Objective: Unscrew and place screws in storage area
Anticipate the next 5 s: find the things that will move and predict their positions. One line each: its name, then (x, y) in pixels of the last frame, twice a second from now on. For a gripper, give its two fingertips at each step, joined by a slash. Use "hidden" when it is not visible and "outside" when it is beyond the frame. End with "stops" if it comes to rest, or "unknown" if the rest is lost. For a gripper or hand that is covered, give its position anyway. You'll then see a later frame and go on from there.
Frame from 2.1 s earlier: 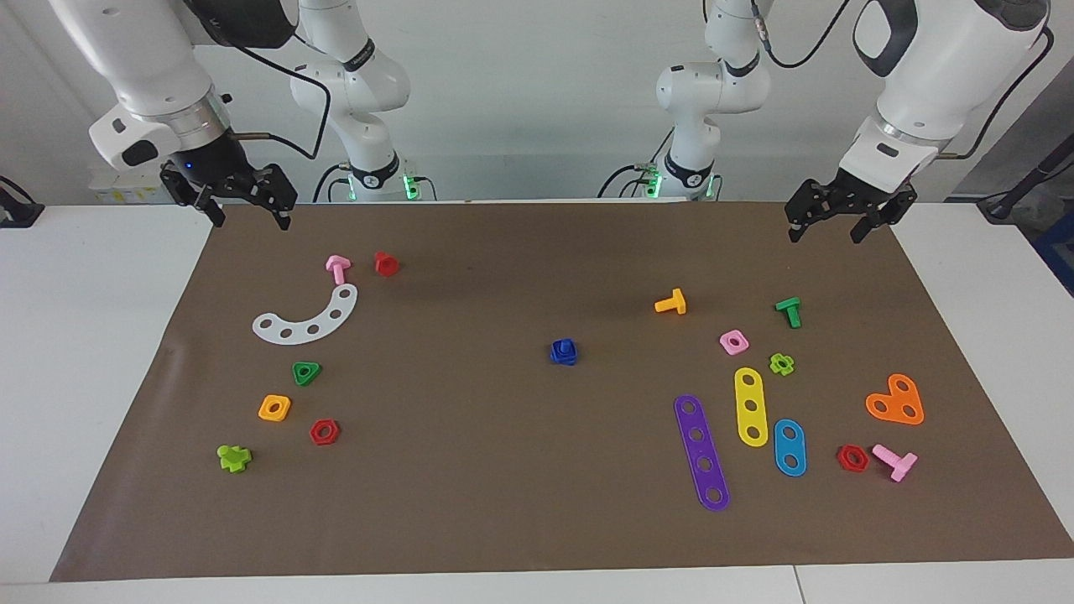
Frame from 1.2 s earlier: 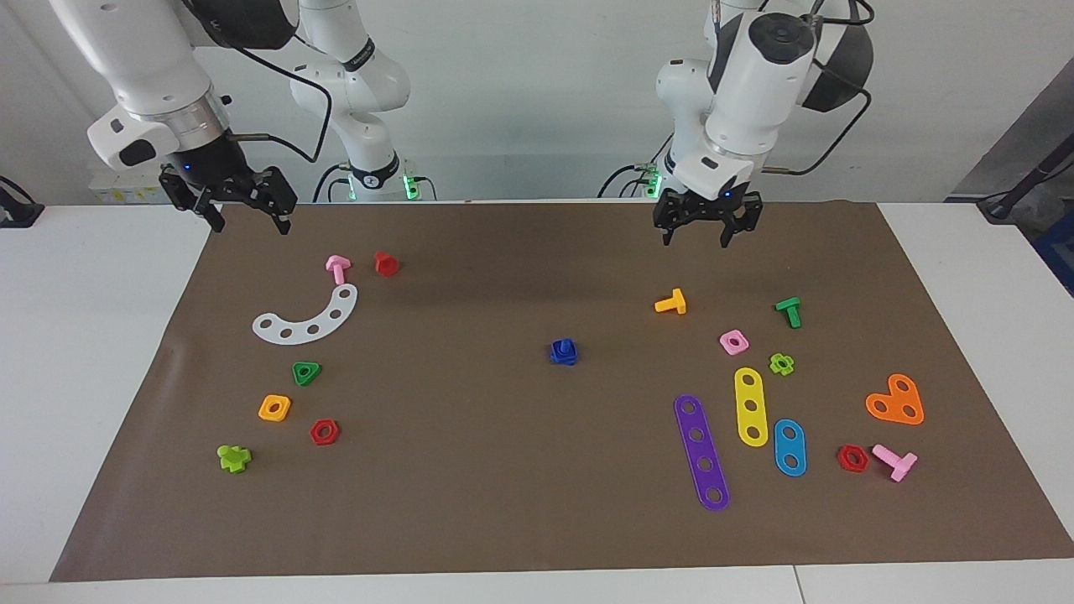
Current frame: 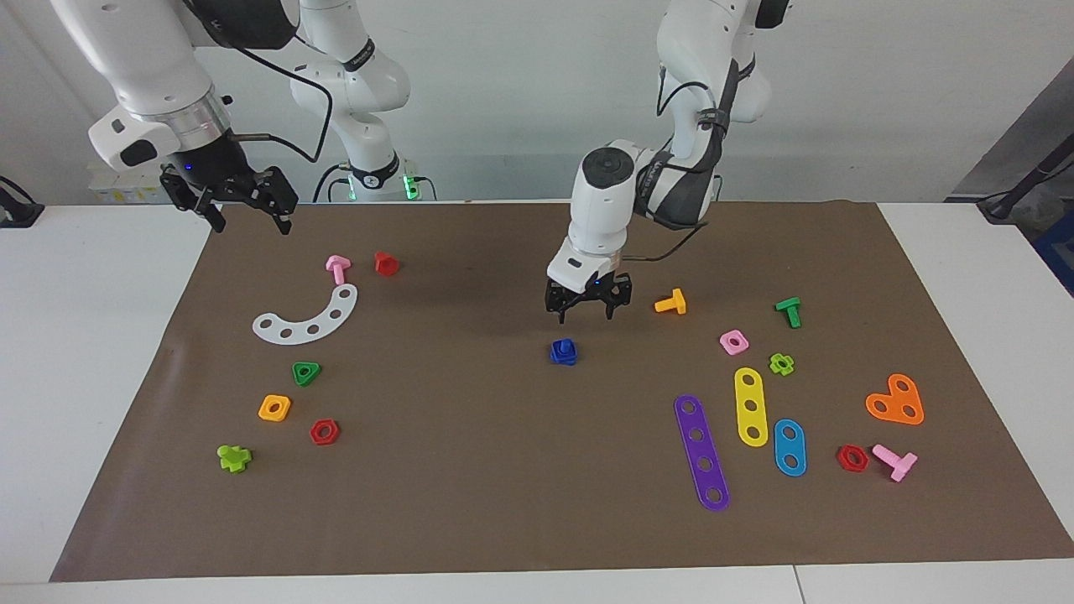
robot's left gripper: (563, 319)/(607, 315) (551, 341)/(594, 336) (549, 354)/(590, 351) (551, 358)/(589, 355) (552, 359)/(586, 356) (553, 358)/(583, 356) (553, 359)/(580, 356) stops

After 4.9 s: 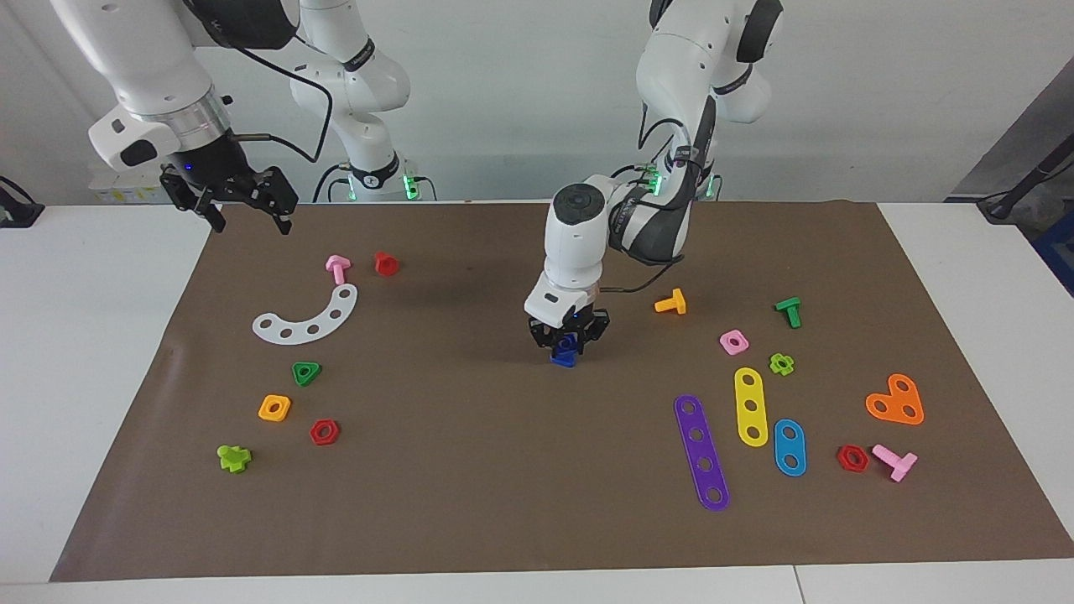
blue square nut: (567, 344) (587, 351) (637, 363) (682, 363) stops
blue screw: (566, 356) (564, 354) (564, 354) (564, 354) (564, 354) (564, 354) (564, 354) (564, 354) (564, 354) (560, 357) (500, 356)
robot's left gripper: (554, 353)/(577, 350) (568, 353)/(591, 350) (626, 368)/(650, 367) (671, 364)/(694, 367) (681, 353)/(728, 360) (773, 295)/(826, 295) (801, 233)/(857, 232) stops
robot's right gripper: (222, 227)/(284, 230) (222, 227)/(284, 230) (219, 229)/(281, 232) (285, 233)/(346, 234) (446, 286)/(501, 288) (524, 330)/(573, 330) (548, 354)/(585, 354) (553, 357)/(574, 357) (554, 357)/(572, 357) (559, 358)/(568, 358) (512, 356)/(522, 357)

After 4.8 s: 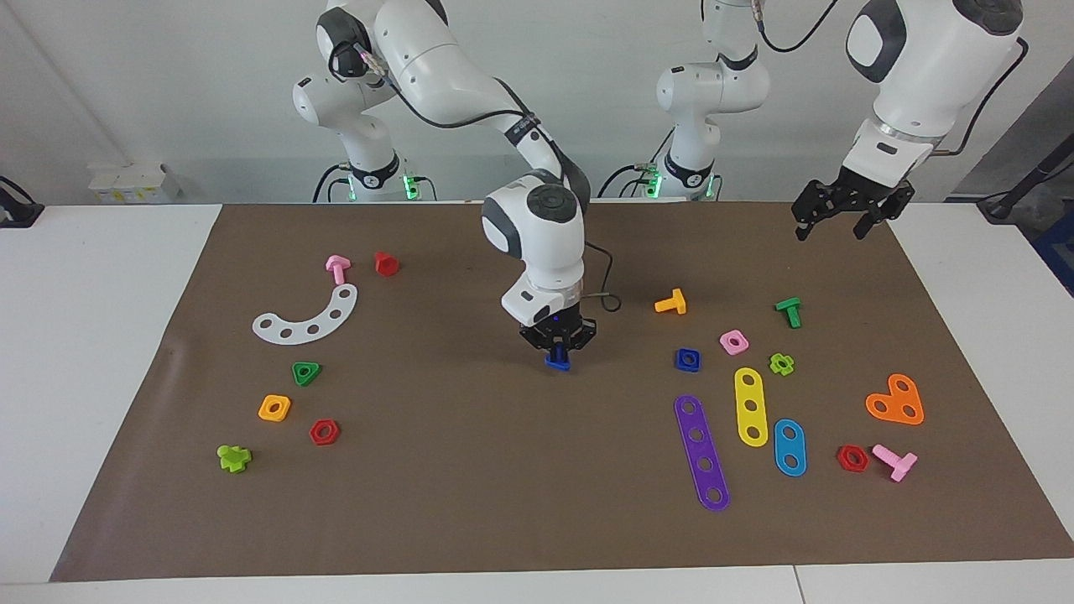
blue screw: (557, 359) (426, 353) (356, 367) (339, 377) stops
robot's right gripper: (552, 360)/(562, 360) (420, 351)/(431, 352) (337, 370)/(347, 371) (334, 375)/(344, 375) (318, 380)/(353, 380) (248, 304)/(303, 306) (207, 228)/(267, 232) (208, 221)/(269, 225) (210, 220)/(270, 224) stops

